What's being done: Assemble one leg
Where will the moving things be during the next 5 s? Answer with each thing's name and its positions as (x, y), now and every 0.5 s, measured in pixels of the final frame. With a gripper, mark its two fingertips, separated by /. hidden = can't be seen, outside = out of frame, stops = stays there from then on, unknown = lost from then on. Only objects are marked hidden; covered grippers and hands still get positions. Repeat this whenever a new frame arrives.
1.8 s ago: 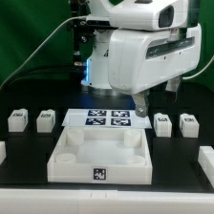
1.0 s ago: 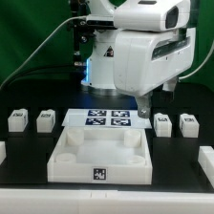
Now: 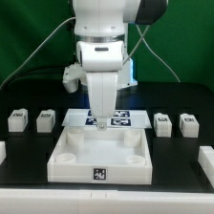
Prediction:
white square tabletop: (101, 155) (101, 155) (101, 155) (102, 155) (124, 159) (145, 164) (155, 169) (160, 172) stops
gripper: (101, 125)/(99, 112) (106, 144)/(106, 129) (106, 139)/(106, 134) (105, 137)/(105, 135) (108, 137)/(108, 136) (143, 142)/(143, 140) (151, 151)/(151, 150) (156, 155)/(154, 151) (156, 161)/(152, 146) (156, 162)/(152, 145) (163, 138)/(165, 125)

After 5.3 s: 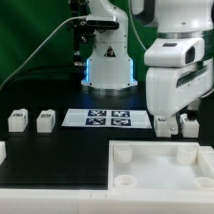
white table leg with tags: (189, 125) (189, 125) (189, 125) (189, 125) (189, 125) (189, 125) (191, 125) (196, 125) (195, 125) (192, 117) (188, 87)
gripper: (177, 131)/(191, 120) (173, 128)/(201, 120) (187, 125)/outside (184, 122)/outside (180, 118)/(212, 118) (181, 121)/(212, 121) (182, 123)/(211, 124) (190, 123)/(203, 124) (190, 123)/(203, 124) (183, 114)/(197, 113) (179, 75)/(195, 74)

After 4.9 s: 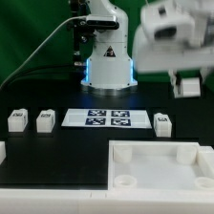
white table leg with tags: (188, 88) (188, 85) (186, 82) (185, 93) (199, 124) (205, 141) (206, 149) (207, 157) (208, 160) stops
gripper: (179, 80)/(195, 79) (179, 83)/(196, 81) (172, 70)/(193, 68) (174, 78)/(194, 76) (188, 116)/(209, 114) (193, 131)/outside (194, 139)/outside (194, 148)/outside (195, 148)/outside (186, 150)/outside (181, 151)/outside

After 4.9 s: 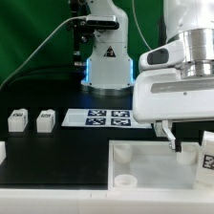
white square tabletop: (160, 172) (160, 172) (160, 172) (160, 172) (160, 171) (158, 171) (156, 170) (157, 170) (160, 170) stops
white table leg with tags: (209, 161) (209, 161) (209, 161) (209, 161) (206, 161) (202, 161) (197, 160) (198, 160) (208, 161) stops
gripper: (181, 151)/outside (181, 151)/outside (182, 144)/outside (178, 142)/outside (174, 146)/outside (186, 146)/(212, 146) (189, 145)/(210, 147) (199, 144)/(212, 151) outside (206, 143)/outside (187, 145)/outside

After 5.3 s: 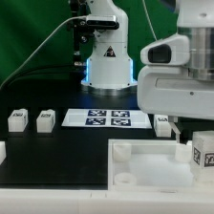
white table leg with tags: (206, 160) (206, 160) (207, 161) (208, 162) (209, 163) (209, 163) (209, 163) (209, 163) (207, 163) (208, 165) (208, 165)
gripper: (187, 143)/outside (187, 145)/outside (195, 144)/outside (197, 146)/(209, 155) (203, 145)/(204, 156) (198, 141)/outside (186, 147)/outside (191, 150)/outside (202, 150)/outside (210, 151)/outside (211, 150)/outside

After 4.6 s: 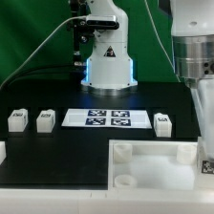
white square tabletop: (160, 172) (160, 172) (160, 172) (160, 172) (160, 172) (160, 169) (161, 166) (160, 171) stops
gripper: (212, 152)/outside (210, 150)/outside (203, 154)/outside (187, 161)/outside (177, 163)/outside (189, 161)/(211, 161) (191, 161)/(212, 166) (194, 157)/(204, 168) (201, 155)/(201, 165) (201, 151)/(201, 171) (196, 148)/outside

